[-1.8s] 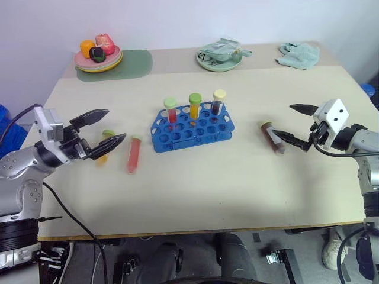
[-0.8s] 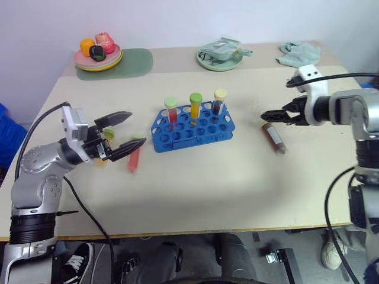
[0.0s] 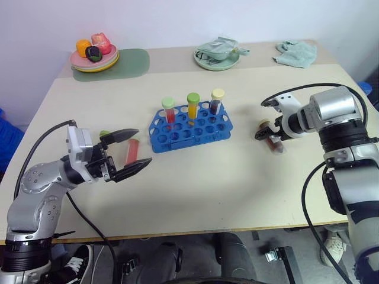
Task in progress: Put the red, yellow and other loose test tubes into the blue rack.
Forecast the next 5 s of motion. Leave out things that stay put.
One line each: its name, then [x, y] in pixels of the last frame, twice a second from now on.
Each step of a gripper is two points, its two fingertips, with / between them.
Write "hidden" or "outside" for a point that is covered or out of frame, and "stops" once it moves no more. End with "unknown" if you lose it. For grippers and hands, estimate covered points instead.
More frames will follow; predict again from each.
brown test tube with cream cap: [271, 137] [270, 135] [253, 117] [226, 86] [219, 98] [218, 108] [213, 109] [216, 107] [216, 109] [214, 112] [213, 120]
yellow test tube with green cap: [102, 149] [100, 149] [99, 150] [97, 151] [95, 152] [93, 154] stops
red test tube with light green cap: [131, 155] [130, 155] [129, 156] [128, 157] [126, 158] stops
left gripper: [139, 131]/[152, 159] [137, 129]/[151, 158] [132, 124]/[146, 152] [126, 117]/[141, 143] [124, 114]/[140, 141] [123, 111]/[139, 139] [123, 114]/[138, 141] [119, 116]/[135, 144] [118, 116]/[134, 144] stops
right gripper: [275, 129]/[255, 137] [273, 131]/[261, 138] [257, 114]/[245, 119] [233, 86]/[216, 89] [226, 96]/[211, 99] [224, 105]/[210, 108] [218, 105]/[204, 109] [222, 105]/[208, 108] [221, 107]/[208, 110] [220, 109]/[207, 113] [220, 108]/[202, 117]

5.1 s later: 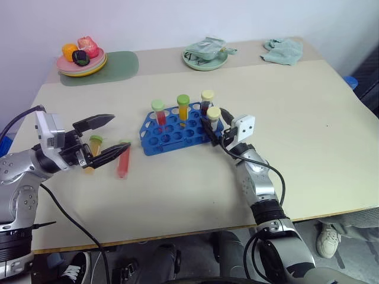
brown test tube with cream cap: [213, 122] [216, 121] [220, 122] [222, 122] [223, 122] [222, 121] [221, 121] [220, 121] [223, 122] stops
yellow test tube with green cap: [92, 154] [95, 153] [99, 151] [101, 150] [102, 149] [102, 150] [94, 147] [105, 94] [155, 102] [186, 114] [196, 117]
red test tube with light green cap: [124, 159] [126, 157] [129, 156] [131, 155] [132, 155] [131, 155] [130, 156] [130, 156] [132, 155] stops
left gripper: [115, 116]/[131, 143] [118, 124]/[137, 146] [108, 115]/[136, 128] [92, 134]/[103, 138] [95, 137]/[101, 139] [99, 139]/[111, 142] [96, 141]/[103, 143] [101, 87]/[114, 90] [152, 94]/[165, 101] [184, 106]/[195, 115] [196, 109]/[205, 118]
right gripper: [220, 108]/[200, 118] [237, 111]/[216, 127] [255, 109]/[249, 144] [248, 117]/[247, 153] [243, 121]/[244, 157] [242, 120]/[242, 155] [242, 119]/[241, 154] [252, 114]/[246, 146] [260, 112]/[253, 144] [267, 112]/[258, 143] [270, 111]/[260, 142]

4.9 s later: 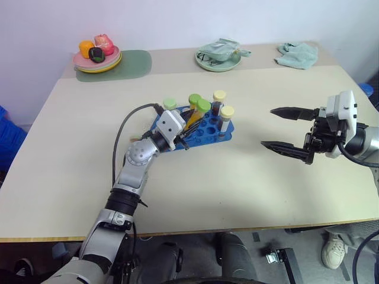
yellow test tube with green cap: [195, 117] [202, 117] [203, 118] [201, 122] [199, 126] [199, 127] [199, 127] [199, 127] [198, 127] stops
red test tube with light green cap: [134, 155] [134, 155] [134, 155] [133, 155] [132, 155] [132, 155] [132, 155] [131, 155] [131, 155] [129, 156] [126, 157]
left gripper: [195, 109]/[203, 118] [202, 109]/[212, 118] [201, 108]/[214, 119] [194, 107]/[209, 122] [187, 105]/[205, 125] [147, 104]/[169, 122] [118, 118]/[143, 127] [114, 131]/[132, 136] [117, 137]/[132, 142] [118, 141]/[135, 146] [120, 146]/[133, 148]
right gripper: [270, 111]/[261, 142] [270, 111]/[260, 142] [270, 110]/[260, 141] [271, 107]/[260, 139] [272, 105]/[260, 137] [269, 107]/[259, 139] [266, 108]/[257, 140] [262, 108]/[254, 139] [259, 108]/[251, 139] stops

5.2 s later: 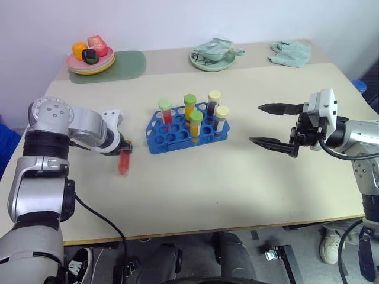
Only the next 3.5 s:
red test tube with light green cap: [124, 157] [119, 145] [145, 107] [170, 112] [175, 122] [176, 124] [174, 129] [174, 131]
left gripper: [121, 148]/[131, 149] [116, 139]/[127, 141] [141, 99]/[153, 106] [166, 104]/[178, 113] [172, 114]/[183, 123] [174, 117]/[185, 124] [159, 115]/[176, 131] [140, 112]/[160, 133]
right gripper: [258, 107]/[249, 138] [258, 118]/[253, 148] [259, 114]/[253, 144] [259, 112]/[254, 142] [261, 113]/[255, 143] [263, 112]/[256, 142] stops

